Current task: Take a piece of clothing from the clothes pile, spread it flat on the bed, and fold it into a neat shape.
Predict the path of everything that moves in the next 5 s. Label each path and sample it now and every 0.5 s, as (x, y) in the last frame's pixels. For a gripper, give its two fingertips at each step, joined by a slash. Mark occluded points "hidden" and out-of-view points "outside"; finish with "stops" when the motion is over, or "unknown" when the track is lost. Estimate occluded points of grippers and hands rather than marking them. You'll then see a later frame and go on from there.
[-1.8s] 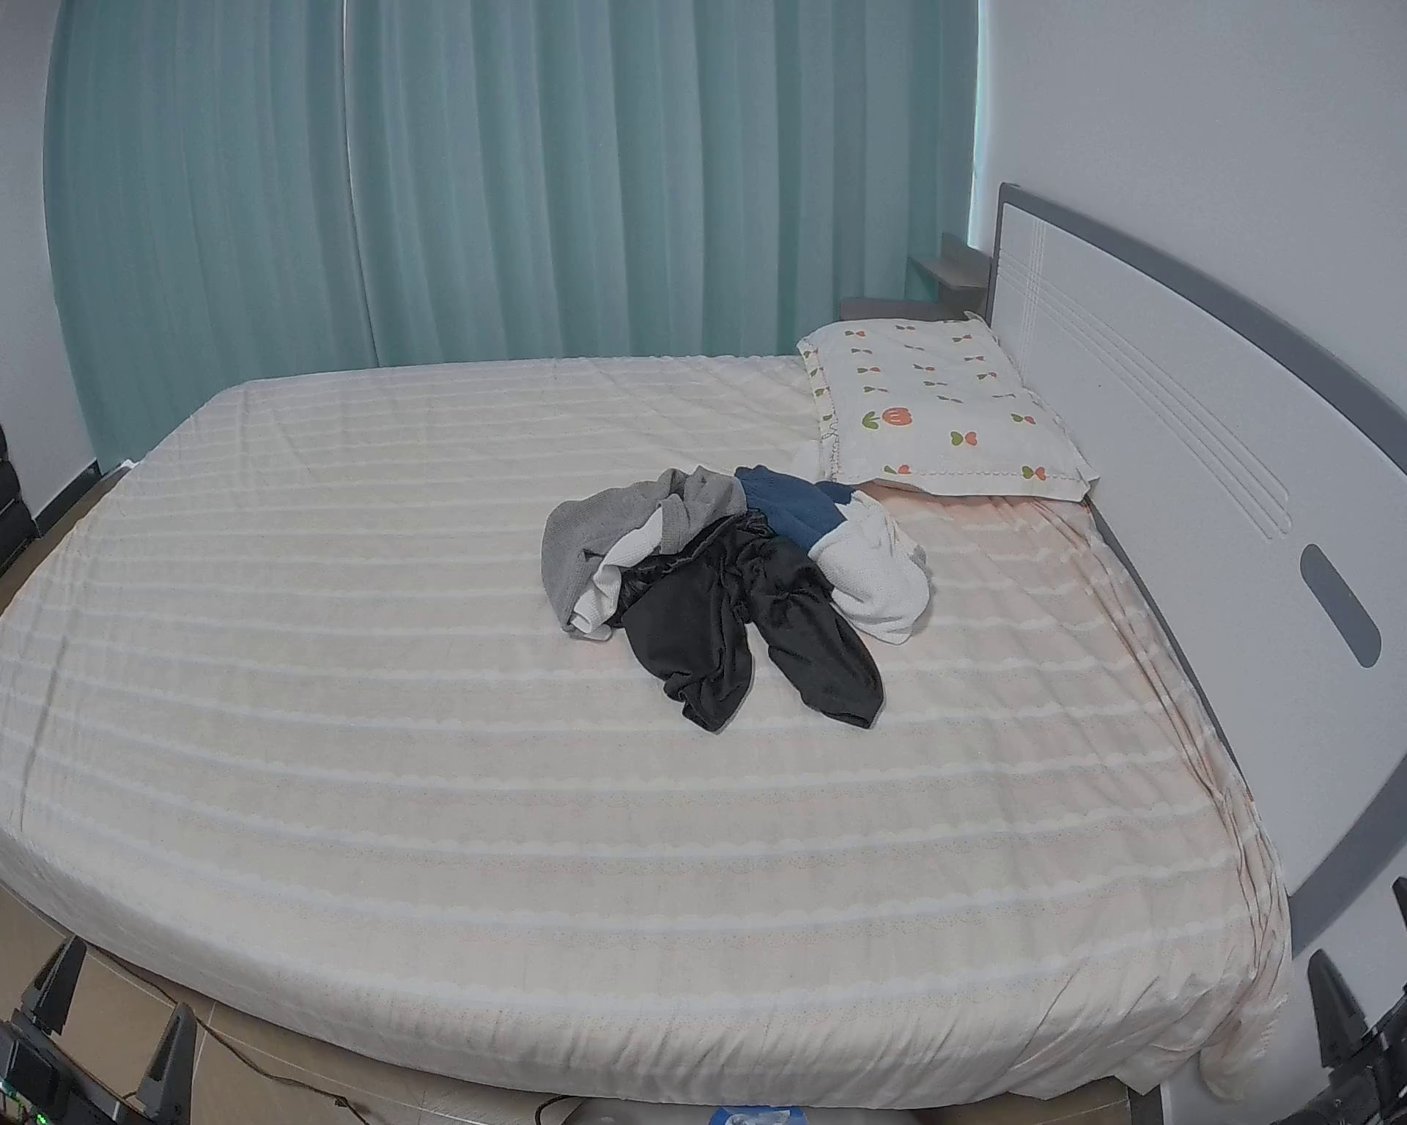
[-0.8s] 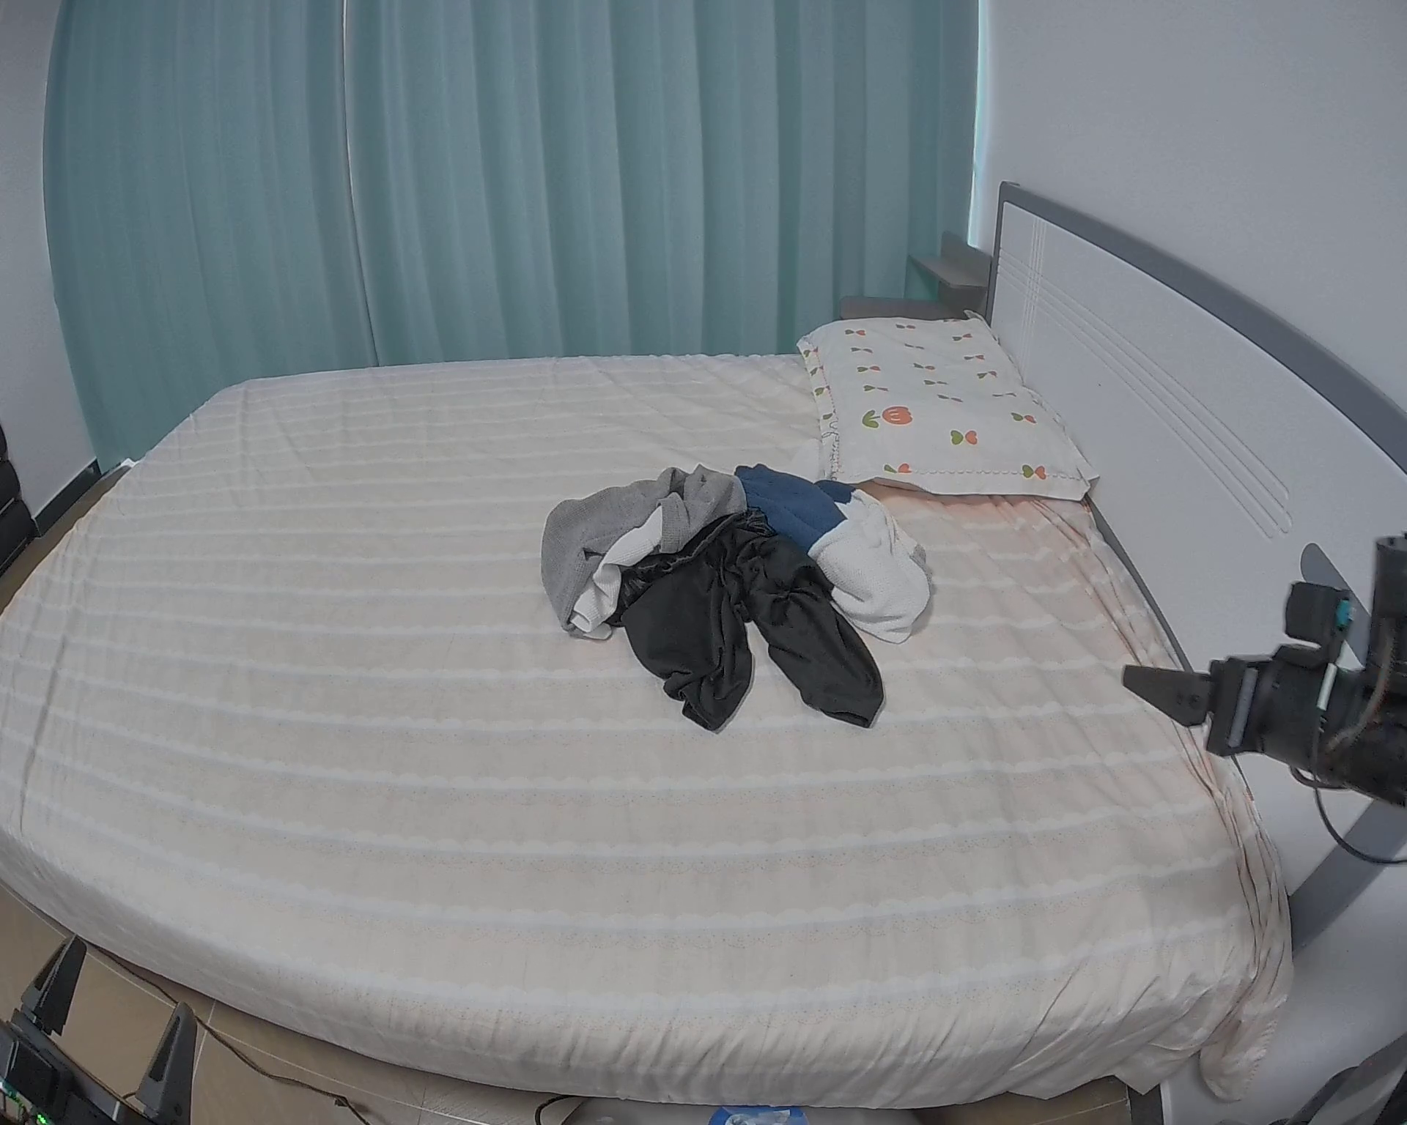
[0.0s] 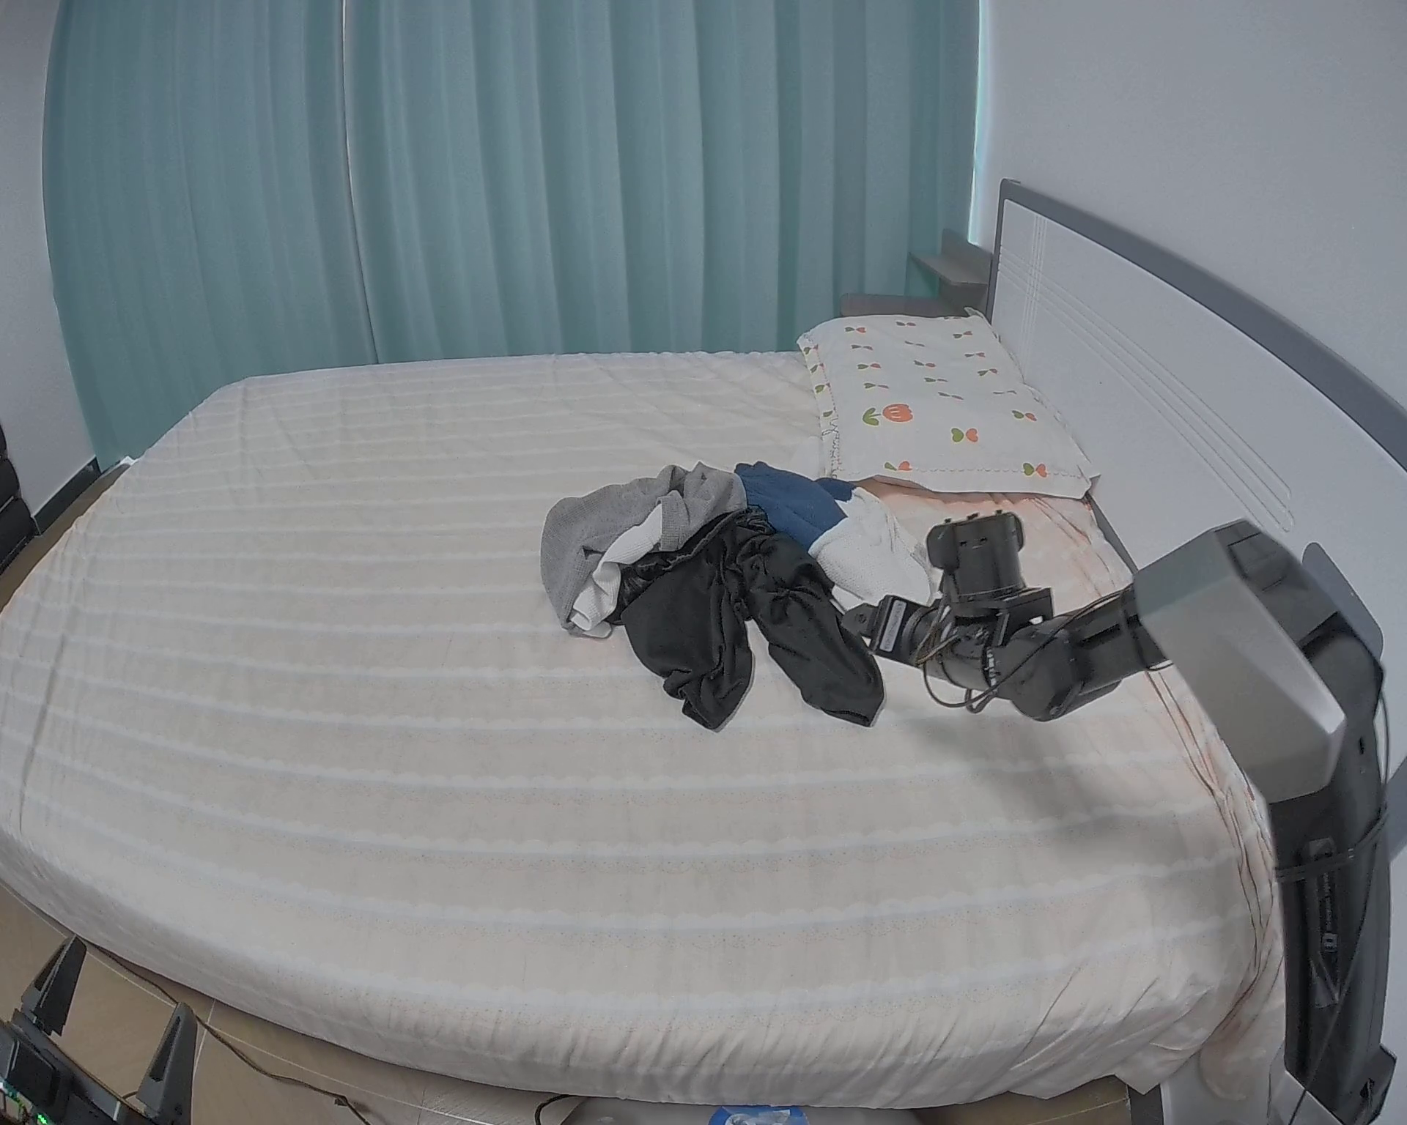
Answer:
black T-shirt: (745, 617) (745, 617) (745, 617) (745, 617) (745, 630) (774, 677) (816, 732) (822, 738) (825, 742) (831, 747) (840, 753)
robot's left gripper: (79, 940)/(183, 1004) (79, 940)/(183, 1004) (79, 940)/(183, 1004) (79, 940)/(183, 1004) (80, 940)/(183, 1004) (60, 920)/(157, 987) (47, 772)/(136, 847) (315, 747)/(426, 825) (550, 771)/(673, 825) (626, 783)/(741, 827) (641, 769)/(751, 806)
robot's right gripper: (854, 612)/(938, 641) (820, 673)/(896, 706) (820, 678)/(880, 709) (843, 681)/(847, 684) (867, 720)/(871, 723) (918, 751)/(922, 754) (1007, 739)/(1009, 742) (1024, 691)/(1026, 693) (1007, 701)/(1008, 703) stops

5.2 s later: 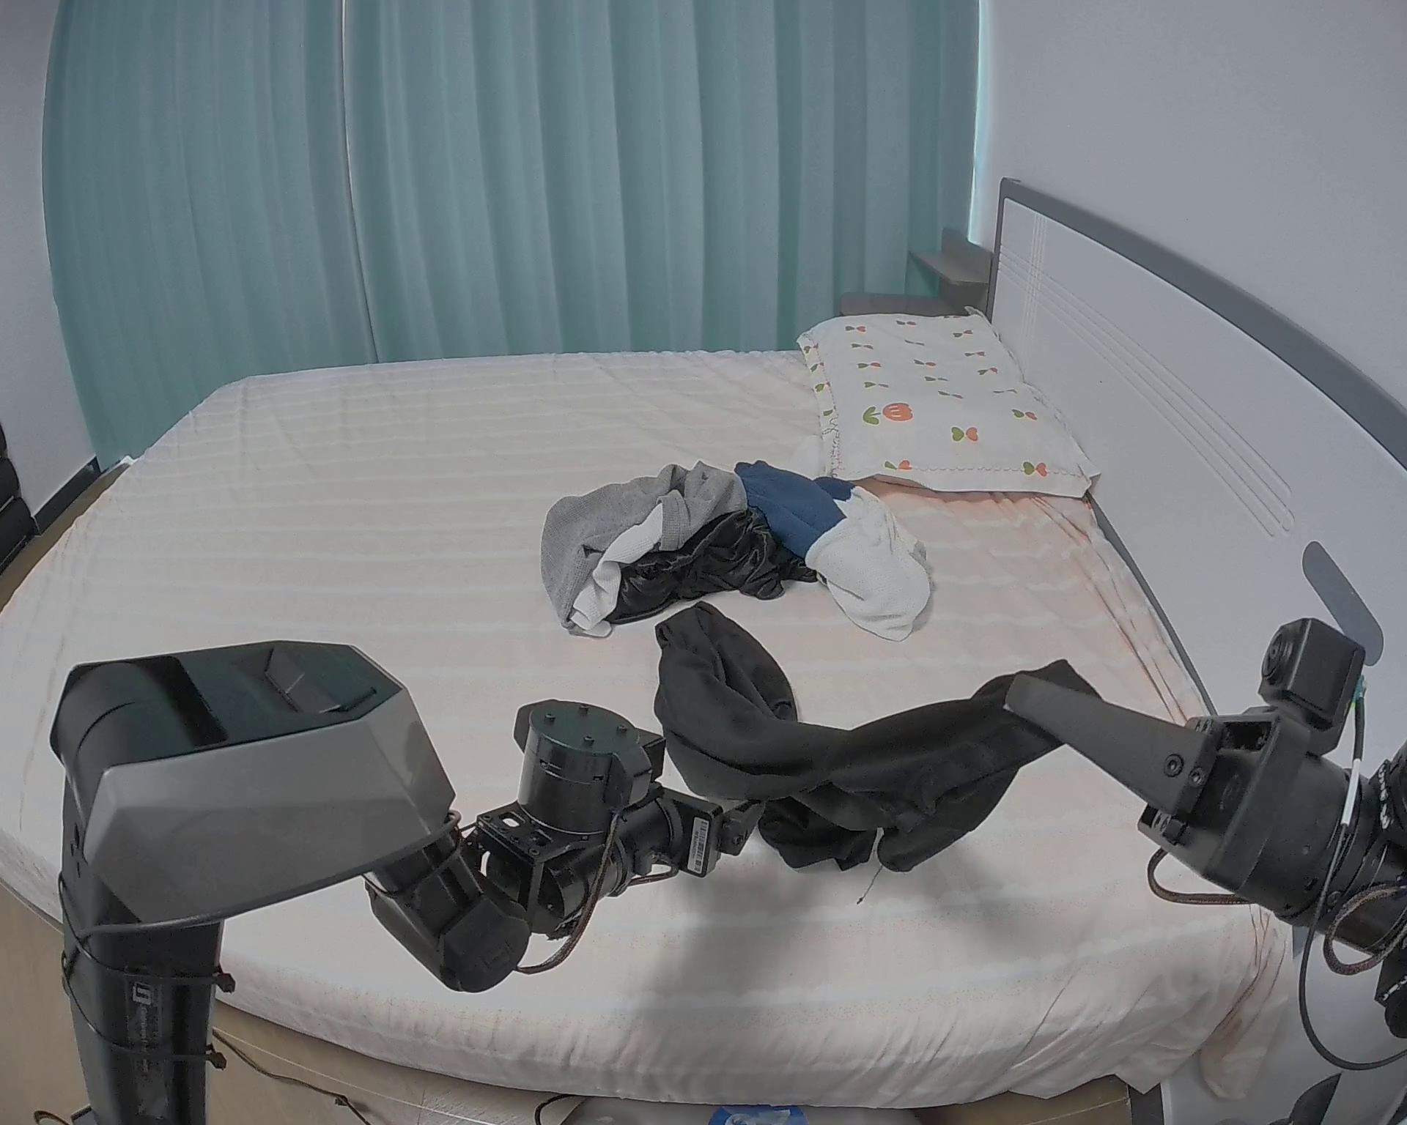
black T-shirt: (844, 756) (859, 744) (873, 732) (888, 721) (844, 746) (795, 755) (776, 780) stops
robot's left gripper: (648, 762)/(756, 795) (673, 756)/(775, 769) (677, 744)/(771, 748) (686, 776)/(693, 777) (609, 718)/(618, 717) (501, 641)/(508, 635) (504, 700)/(510, 695) (493, 715)/(500, 710) (499, 735)/(505, 730) stops
robot's right gripper: (1033, 675)/(1032, 676) (1046, 597)/(1045, 599) (1068, 462)/(1067, 467) (1068, 476)/(1069, 481) (1035, 557)/(1037, 561) (1065, 451)/(1067, 455) (1050, 559)/(1053, 563) (1049, 579)/(1051, 583) stops

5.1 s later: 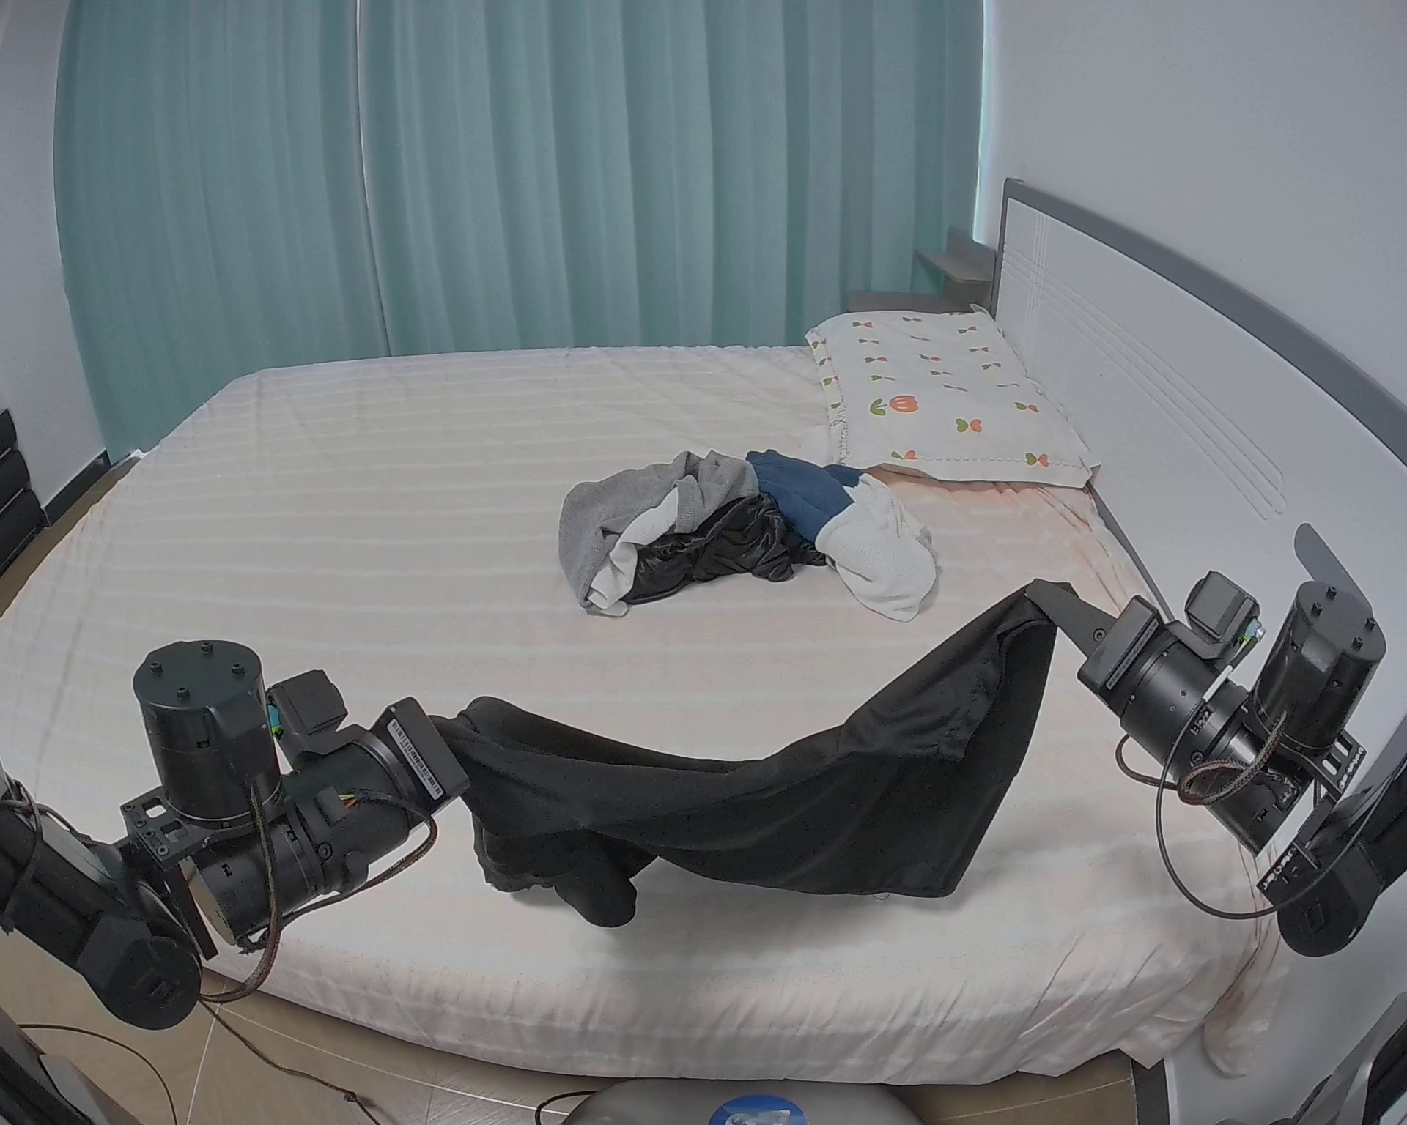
black T-shirt: (778, 791) (762, 781) (754, 771) (748, 772) (743, 781) (744, 787) (755, 793) (783, 791) (820, 738) (877, 648) (816, 727)
robot's left gripper: (492, 723)/(497, 718) (474, 703)/(480, 697) (432, 673)/(438, 668) (426, 694)/(433, 689) (423, 690)/(430, 686) (424, 695)/(431, 690) (433, 708)/(441, 704) (447, 746)/(454, 742) (410, 715)/(418, 710) (497, 683)/(505, 677) (545, 666)/(552, 660)
robot's right gripper: (1042, 581)/(1045, 584) (1049, 562)/(1052, 566) (1059, 535)/(1062, 539) (1058, 518)/(1061, 522) (1047, 527)/(1050, 531) (1047, 530)/(1050, 534) (1051, 536)/(1054, 540) (1106, 560)/(1109, 563) (1266, 423)/(1266, 427) (1213, 203)/(1215, 210) (1027, 309)/(1031, 313)

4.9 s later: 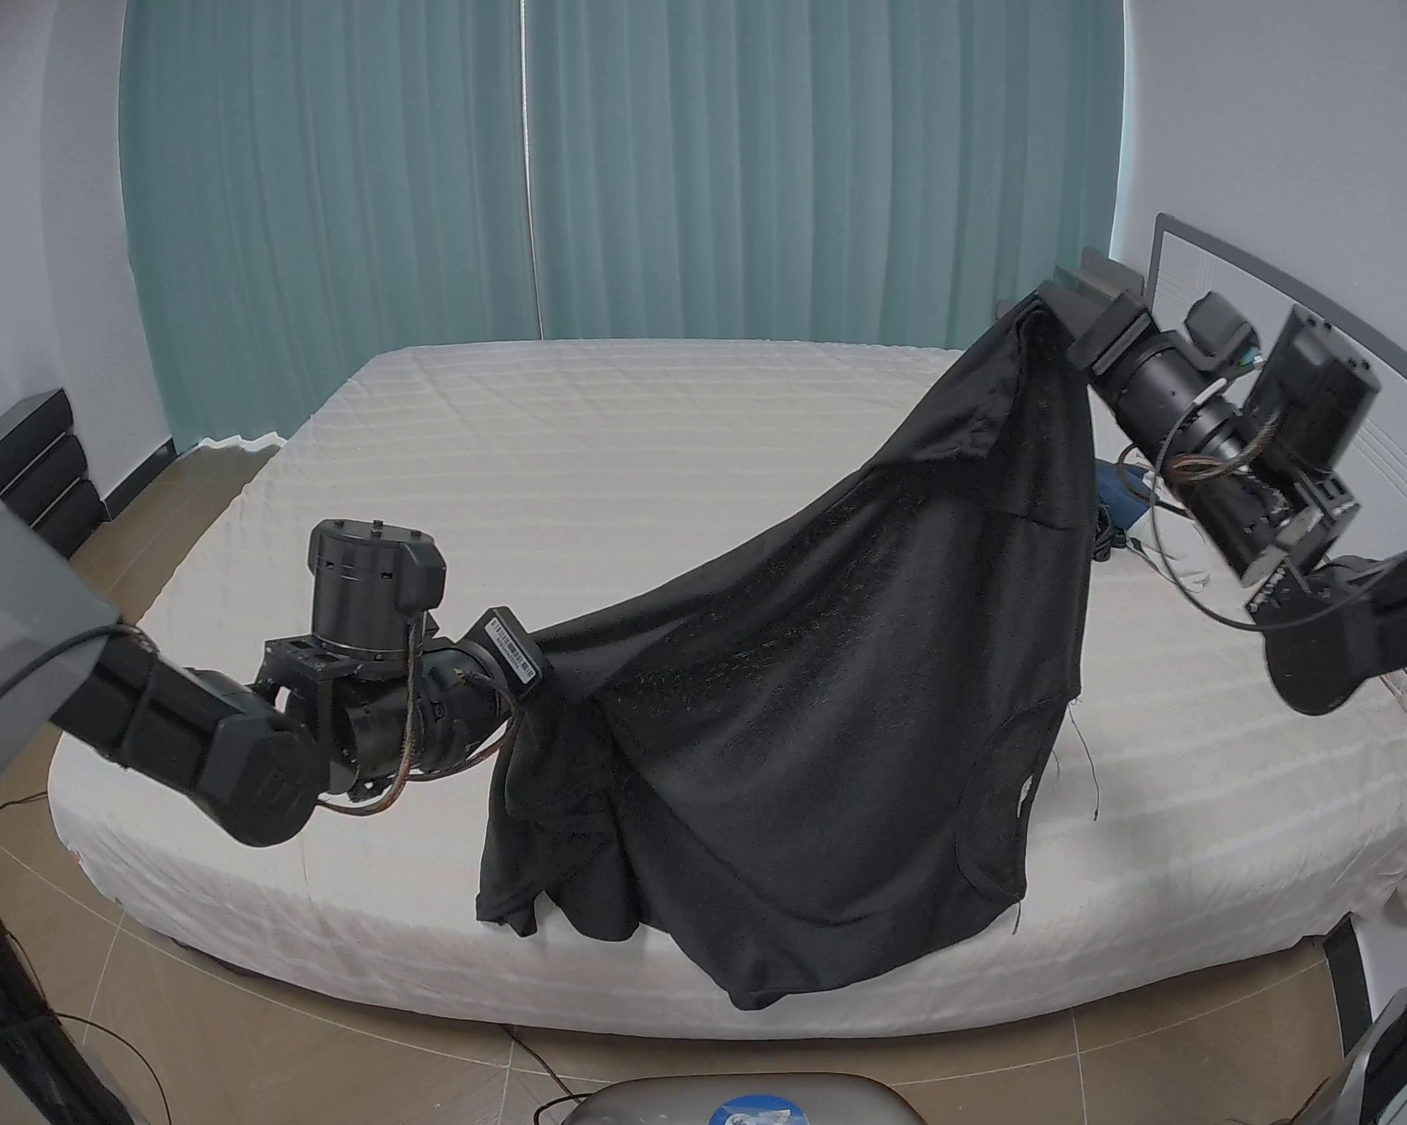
black T-shirt: (824, 712) (780, 787) (761, 839) (757, 844) (754, 848) (754, 848) (754, 848) (764, 842) (774, 835) (781, 834) (789, 833)
robot's left gripper: (539, 671)/(545, 665) (573, 672)/(578, 666) (574, 727)/(605, 684) (520, 729)/(577, 659) (479, 746)/(529, 670) (482, 793)/(522, 703) (480, 810)/(518, 721) (480, 812)/(518, 724) (479, 822)/(523, 738) (482, 857)/(543, 790) (472, 885)/(540, 827)
robot's right gripper: (1053, 285)/(1056, 290) (952, 408)/(956, 411) (887, 530)/(926, 549) (912, 624)/(982, 655) (961, 694)/(1026, 728) (964, 821)/(1028, 859) (939, 892)/(1011, 917) (995, 909)/(999, 910) (1072, 849)/(1076, 850) (1126, 776)/(1130, 778) (1094, 759)/(1146, 789)

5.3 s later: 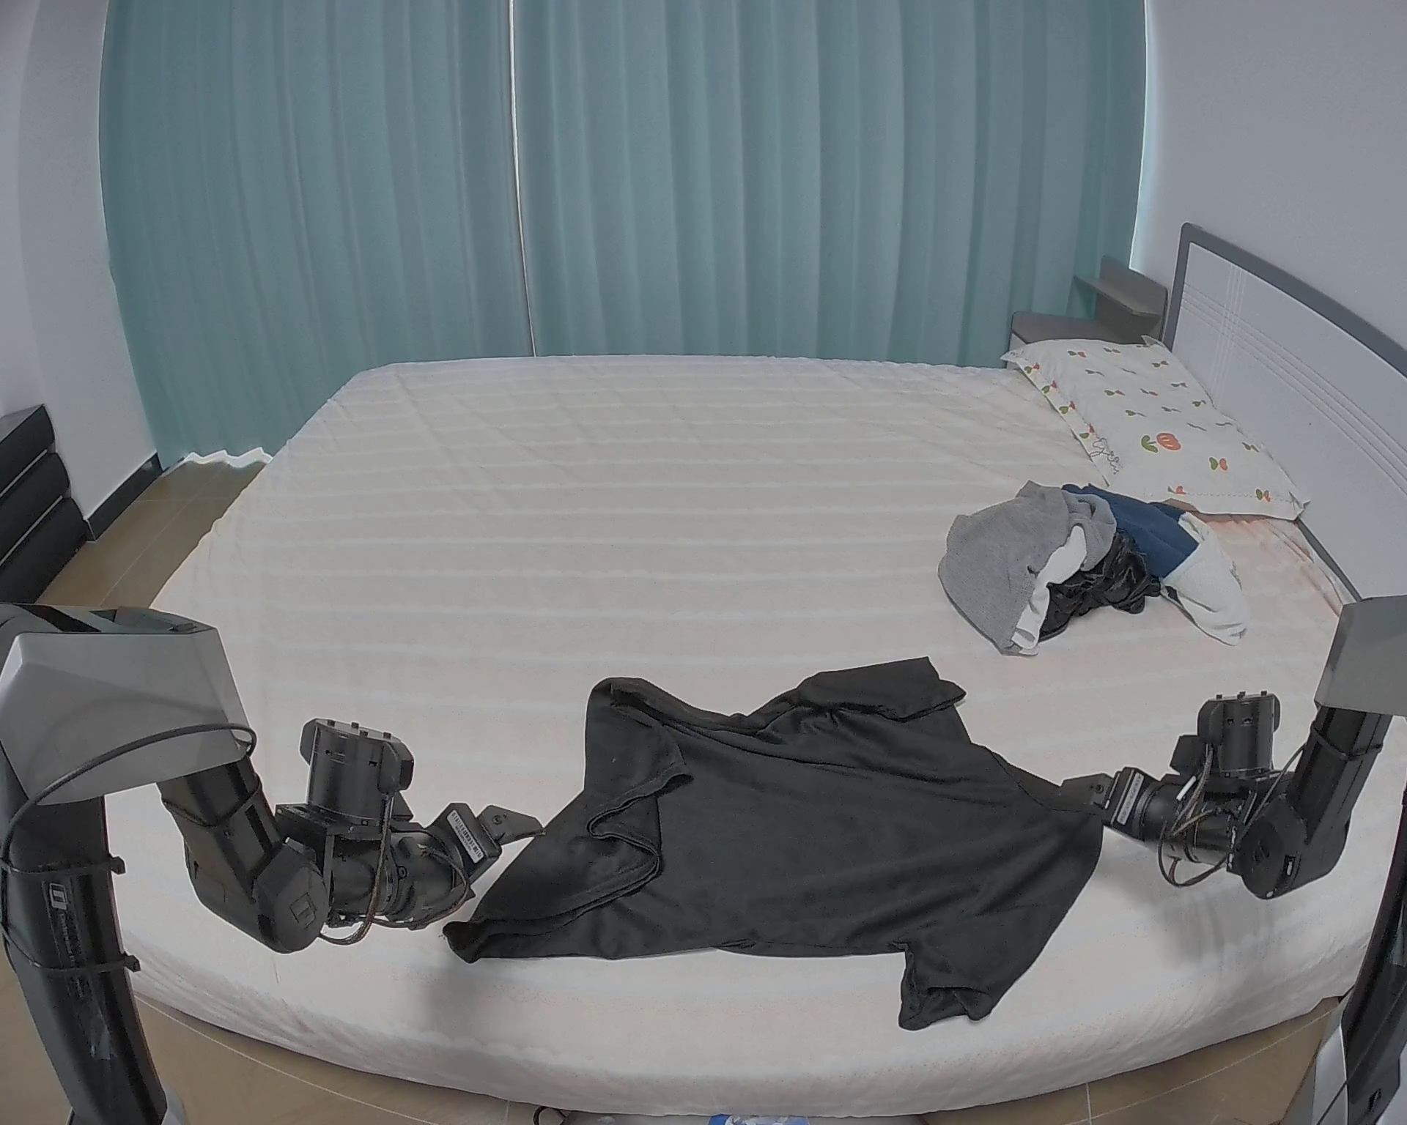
black T-shirt: (794, 833) (794, 830) (792, 815) (791, 806) (791, 806) (791, 806) (792, 808) (795, 819) (797, 840) (800, 861) (797, 864)
robot's left gripper: (472, 888)/(539, 827) (464, 913)/(528, 848) (466, 915)/(533, 851) (456, 907)/(521, 844) (443, 915)/(521, 866) (465, 915)/(541, 879) (492, 905)/(497, 902) (458, 906)/(463, 904) (420, 980)/(426, 977) (426, 989)/(433, 987) (392, 990)/(485, 956)
robot's right gripper: (1068, 780)/(1131, 814) (1016, 872)/(1075, 911) (998, 894)/(1053, 937) (996, 900)/(1052, 943) (995, 902)/(1051, 944) (992, 893)/(1051, 933) (1005, 899)/(1019, 907) (1062, 889)/(1066, 891) (1100, 903)/(1103, 904) (1110, 939)/(1114, 940) (1077, 891)/(1140, 914)

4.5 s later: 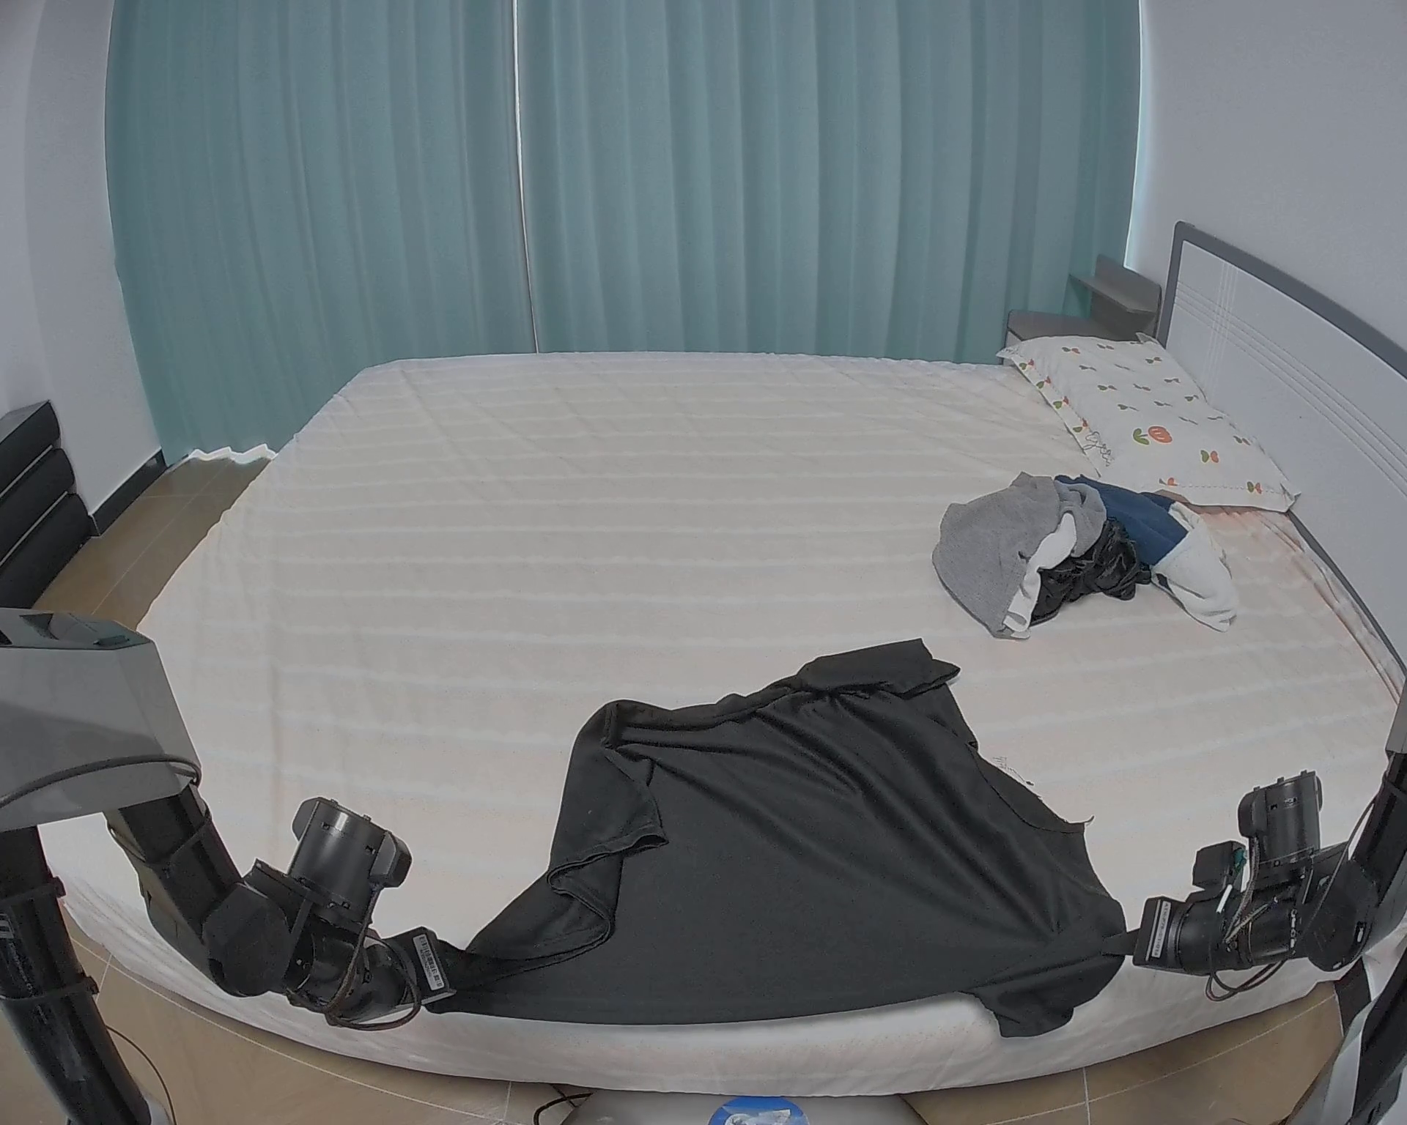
black T-shirt: (800, 861) (797, 864) (793, 866) (791, 868) (791, 868) (791, 868) (791, 868) (787, 867) (764, 863) (746, 853) (738, 842)
robot's left gripper: (426, 989)/(433, 987) (392, 990)/(485, 956) (471, 851)/(554, 792) (617, 826)/(702, 767) (648, 853)/(735, 799) (629, 851)/(722, 811) (612, 834)/(689, 801) (579, 787)/(584, 784) (495, 690)/(499, 687) (461, 660)/(465, 656) (452, 639)/(454, 635)
robot's right gripper: (1110, 939)/(1114, 940) (1077, 891)/(1140, 914) (1051, 843)/(1098, 895) (1033, 857)/(1079, 907) (1025, 873)/(1074, 921) (1025, 876)/(1074, 922) stops

